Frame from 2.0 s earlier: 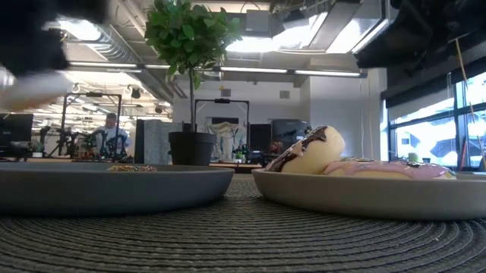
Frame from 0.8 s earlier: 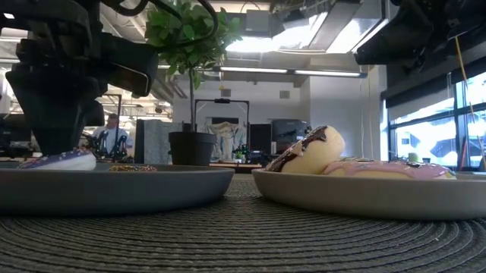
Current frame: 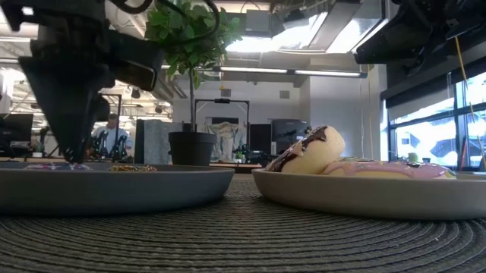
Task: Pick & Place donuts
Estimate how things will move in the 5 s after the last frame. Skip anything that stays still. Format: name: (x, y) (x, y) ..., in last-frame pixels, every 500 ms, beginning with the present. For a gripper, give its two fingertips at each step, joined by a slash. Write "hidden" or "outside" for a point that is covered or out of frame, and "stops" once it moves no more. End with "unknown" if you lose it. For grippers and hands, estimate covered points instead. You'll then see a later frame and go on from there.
robot's left gripper: (73, 165)/(68, 157) outside outside outside outside outside outside outside outside (210, 56)/(210, 56) (214, 50)/(215, 50)
robot's right gripper: (357, 52)/(356, 60) (357, 56)/(356, 63) (354, 68)/(353, 74) (355, 68)/(354, 74) (359, 68)/(356, 75) (355, 68)/(353, 74) (354, 66)/(352, 72) (353, 63)/(352, 70) outside (287, 7)/(288, 13) (250, 12)/(253, 17)

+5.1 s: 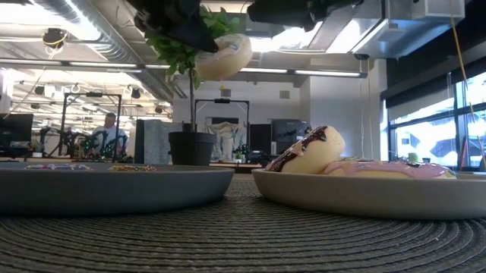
large white-glazed donut: (223, 57) (226, 65) (226, 67) (226, 70) (224, 71) (226, 74) (232, 80) (303, 88) (375, 97) (416, 110) (413, 130)
robot's left gripper: (214, 51)/(215, 51) (216, 59)/(217, 59) (216, 62)/(216, 62) (217, 62)/(217, 62) (216, 62)/(217, 62) (216, 62)/(218, 62) (207, 47)/(216, 49) (188, 42)/(197, 41) (188, 49)/(197, 48) (195, 68)/(204, 67) (196, 73)/(205, 72)
robot's right gripper: (248, 11)/(250, 15) (234, 23)/(239, 24) (230, 29)/(238, 30) (228, 50)/(238, 49) (232, 53)/(235, 53) (233, 53)/(233, 53) (242, 62)/(242, 61) (322, 55)/(322, 55) (398, 87)/(398, 87) (402, 95)/(402, 96) (394, 113)/(394, 113)

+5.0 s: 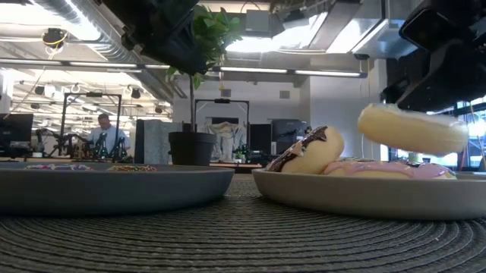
large white-glazed donut: (413, 130) (416, 140) (418, 151) stops
robot's left gripper: (196, 73)/(205, 72) (196, 73)/(205, 73) (196, 73)/(205, 73) (195, 76)/(203, 76) (194, 79)/(202, 78) (194, 81)/(201, 79) (194, 80)/(202, 78) (195, 79)/(202, 78) (195, 79)/(202, 78) (193, 83)/(199, 82) (163, 81)/(168, 81)
robot's right gripper: (394, 113)/(394, 113) (396, 132)/(392, 134) (406, 136)/(390, 142) (436, 136)/(419, 145) outside outside outside outside outside outside (360, 48)/(360, 49)

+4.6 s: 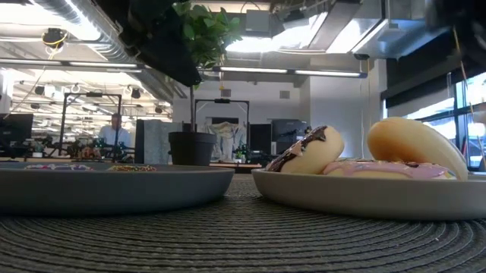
orange crumb-topped donut: (484, 114) (337, 90) (198, 82) (132, 128) (122, 159) (123, 163) (125, 167) stops
robot's left gripper: (192, 84)/(198, 83) (159, 83)/(164, 82) (114, 101)/(117, 102) (111, 97)/(113, 97) (110, 96)/(112, 97) (110, 97)/(112, 97) (110, 96)/(112, 97) (106, 98)/(108, 98) (106, 95)/(107, 94) stops
robot's right gripper: outside (325, 44)/(325, 45) (195, 83)/(195, 83) (131, 132)/(132, 132) (125, 156)/(127, 156) (123, 156)/(129, 154) (159, 142)/(163, 140) (327, 47)/(317, 53) outside outside outside

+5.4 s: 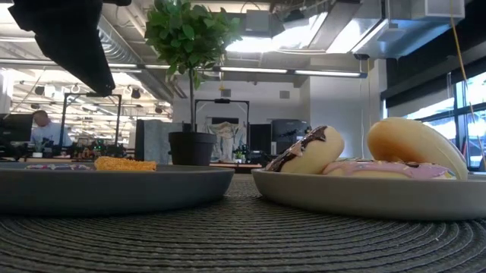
dark-topped white-iced donut: hidden hidden hidden hidden hidden (339, 27) (233, 78) (237, 125) (239, 162) (236, 161) (235, 164)
robot's left gripper: (108, 94)/(110, 89) (117, 91)/(120, 86) (117, 95)/(120, 89) (118, 94)/(122, 87) (118, 93)/(121, 87) (135, 85)/(133, 83) (141, 81)/(136, 82) (143, 79)/(138, 81) (143, 79)/(138, 82) (143, 79)/(139, 81) (150, 74)/(149, 75)
robot's right gripper: outside outside outside outside outside (331, 36)/(331, 38) (232, 80)/(232, 81) (229, 149)/(229, 149) (236, 163)/(236, 163) stops

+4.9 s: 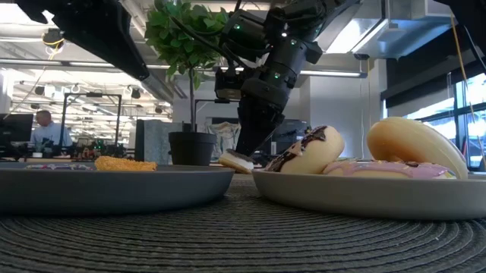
dark-topped white-iced donut: (236, 161) (231, 176) (230, 178) (230, 178) (230, 178) (215, 170) (176, 150) (138, 129) (112, 119) (108, 137) (107, 148)
robot's left gripper: (147, 76)/(145, 78) (178, 102)/(178, 102) (210, 110)/(215, 106) (214, 115)/(220, 112) (230, 154)/(234, 152) (226, 174)/(231, 175) (225, 173)/(225, 173) (170, 117)/(170, 117) (124, 114)/(123, 114) (120, 146)/(119, 146) (120, 147)/(118, 146)
robot's right gripper: (234, 162)/(235, 162) (232, 161)/(234, 162) (276, 130)/(277, 132) (325, 82)/(327, 89) (334, 80)/(336, 86) (334, 80)/(336, 86) (335, 81)/(336, 87) (336, 84)/(338, 89) (337, 84)/(338, 90) stops

